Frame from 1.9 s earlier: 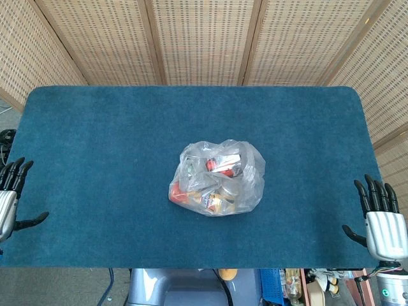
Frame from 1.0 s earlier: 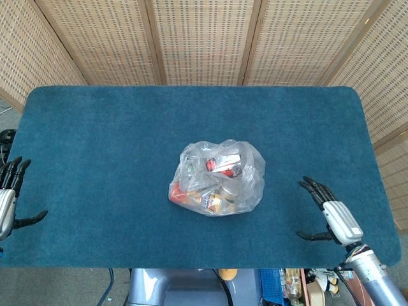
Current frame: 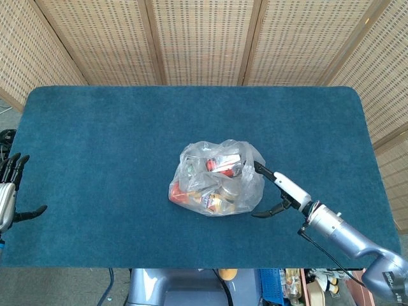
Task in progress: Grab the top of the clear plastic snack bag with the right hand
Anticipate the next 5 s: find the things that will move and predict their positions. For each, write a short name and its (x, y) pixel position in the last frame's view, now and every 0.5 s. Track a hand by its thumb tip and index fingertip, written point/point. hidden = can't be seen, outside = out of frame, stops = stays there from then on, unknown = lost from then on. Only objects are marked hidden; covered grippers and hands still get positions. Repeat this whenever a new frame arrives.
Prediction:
left robot hand: (47, 206)/(29, 156) (46, 205)/(28, 155) (45, 204)/(27, 154) (48, 202)/(31, 152) (71, 186)/(66, 138) (124, 169)/(136, 138) (172, 164)/(188, 141) (196, 158)/(199, 148) (204, 149)/(200, 144) (199, 140)/(200, 111) (204, 137)/(201, 95)
right robot hand: (252, 215)/(245, 163) (236, 213)/(224, 170) (229, 197)/(215, 164) (226, 186)/(212, 161) (235, 184)/(222, 161) (243, 182)/(231, 159) (248, 178)/(236, 154) (249, 178)/(237, 155) (248, 180)/(236, 157) (246, 180)/(234, 156) (239, 174)/(229, 151)

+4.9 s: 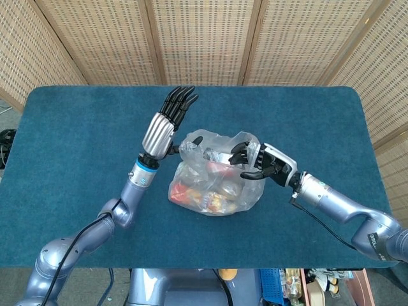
left robot hand: (202, 137)/(198, 96) (211, 136)/(213, 94) (217, 135)/(224, 93) (219, 133)/(226, 91) (225, 131)/(231, 87) (226, 129)/(233, 84) (228, 128)/(236, 82) (230, 127)/(239, 82) (230, 127)/(239, 82) (228, 126)/(237, 81) (222, 130)/(235, 82)
right robot hand: (241, 175)/(231, 152) (231, 172)/(220, 151) (223, 170)/(213, 149) (218, 168)/(209, 147) (212, 164)/(204, 144) (209, 165)/(197, 147) (205, 167)/(191, 150) (206, 166)/(192, 154) (210, 161)/(194, 157) (217, 154)/(199, 158) (223, 156)/(205, 159)

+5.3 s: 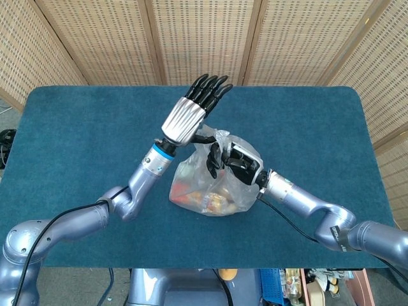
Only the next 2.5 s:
left robot hand: (215, 138)/(233, 85) (204, 138)/(220, 89) (158, 141)/(169, 90) (95, 161)/(92, 108) (55, 184)/(37, 134) (37, 196)/(12, 147)
right robot hand: (224, 157)/(209, 162) (227, 159)/(211, 161) (229, 157)/(215, 160) (229, 154)/(218, 156) (227, 149)/(219, 150) (224, 147)/(217, 148)

